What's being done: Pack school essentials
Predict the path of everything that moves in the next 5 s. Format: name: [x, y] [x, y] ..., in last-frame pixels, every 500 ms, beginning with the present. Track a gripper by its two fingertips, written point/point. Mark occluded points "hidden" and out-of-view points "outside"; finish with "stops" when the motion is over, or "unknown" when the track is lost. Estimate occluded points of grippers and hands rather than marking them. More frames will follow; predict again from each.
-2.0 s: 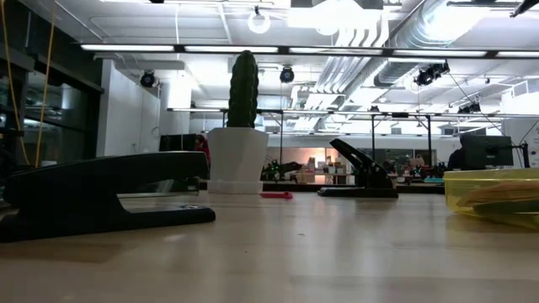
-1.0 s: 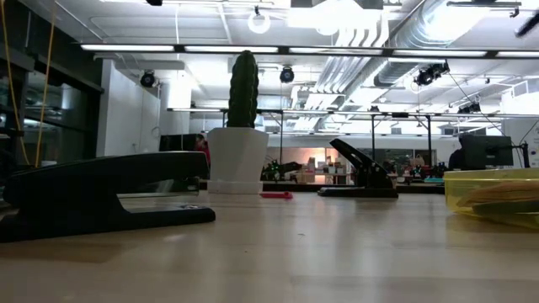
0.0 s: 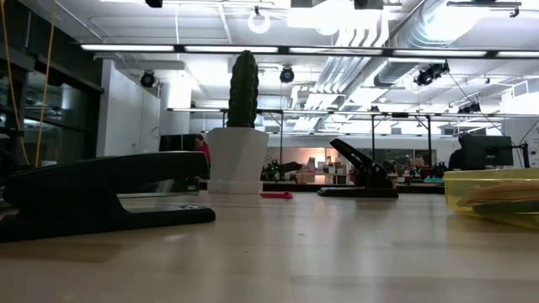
robot's left gripper: outside outside [237, 22]/[241, 5] [273, 138]/[279, 136] [277, 173]/[283, 172] [276, 177]/[281, 175] [266, 133]/[270, 121] outside outside stops
robot's right gripper: outside outside outside outside outside outside outside outside/[312, 2] [280, 64]/[288, 79] [281, 161]/[291, 167] [264, 176]/[274, 181]

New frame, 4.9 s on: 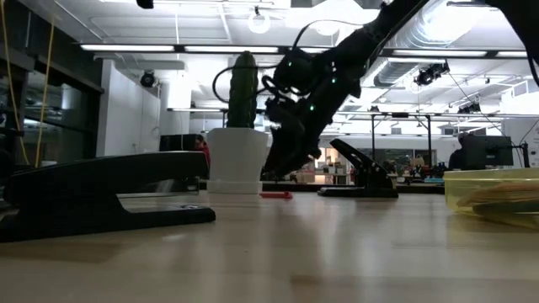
red marker: [275, 194] [275, 194] [275, 194] [275, 194] [275, 195] [275, 195] [282, 164] [313, 93] hidden hidden hidden
red marker: [288, 195] [288, 195] [289, 195] [289, 195] [289, 195] [290, 195] [298, 196] stops
robot's right gripper: [267, 170]/[277, 175] [268, 196]/[276, 196] [272, 200]/[274, 197] [272, 200]/[274, 199] [277, 205]/[282, 202] [282, 206]/[285, 206] [279, 179]/[280, 179] [317, 101]/[317, 107] outside/[323, 4] outside [522, 14]/[511, 36]

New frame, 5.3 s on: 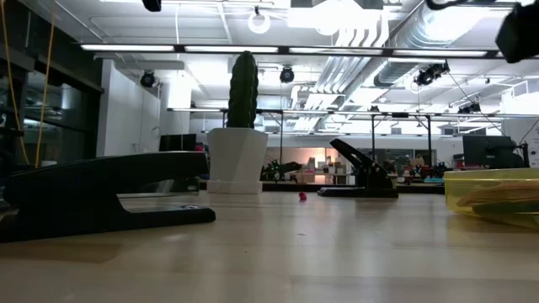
robot's right gripper: outside outside outside [366, 23]/[367, 55] outside/[318, 1] outside/[319, 7] [304, 63]/[320, 75] [282, 144]/[307, 149] [287, 194]/[314, 195] [298, 195]/[311, 195] [306, 197]/[311, 196]

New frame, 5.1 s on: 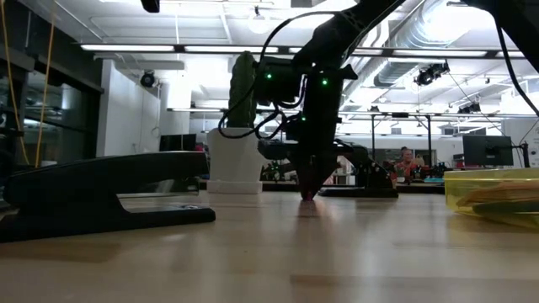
red marker: [307, 196] [358, 198] hidden hidden hidden hidden hidden hidden hidden hidden hidden
robot's right gripper: [307, 196]/[311, 196] [353, 199]/[355, 198] [335, 119]/[337, 122] outside outside [337, 11]/[335, 16] outside outside outside [452, 77]/[450, 97] outside/[336, 1]

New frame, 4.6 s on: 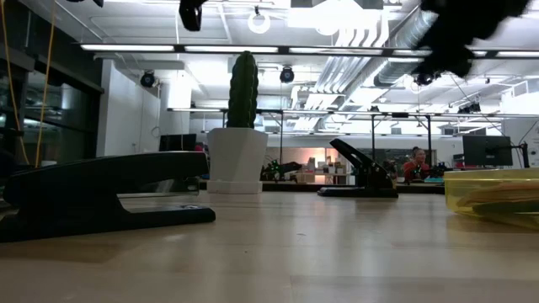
robot's left gripper: outside outside outside outside outside [178, 14]/[178, 14] [152, 27]/[152, 27] [133, 44]/[133, 44] [131, 50]/[131, 50] stops
robot's right gripper: [418, 58]/[417, 79] outside outside outside outside outside outside outside outside outside [451, 1]/[451, 1]

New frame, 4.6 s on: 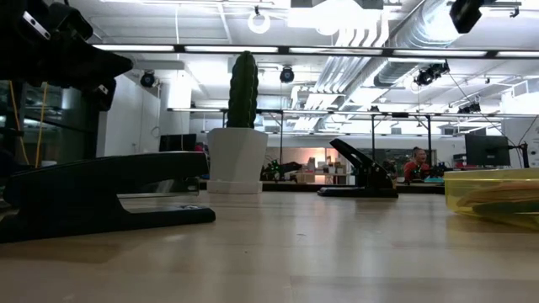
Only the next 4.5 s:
robot's right gripper: outside [448, 12]/[448, 12] [431, 57]/[431, 57] [427, 79]/[427, 79] stops

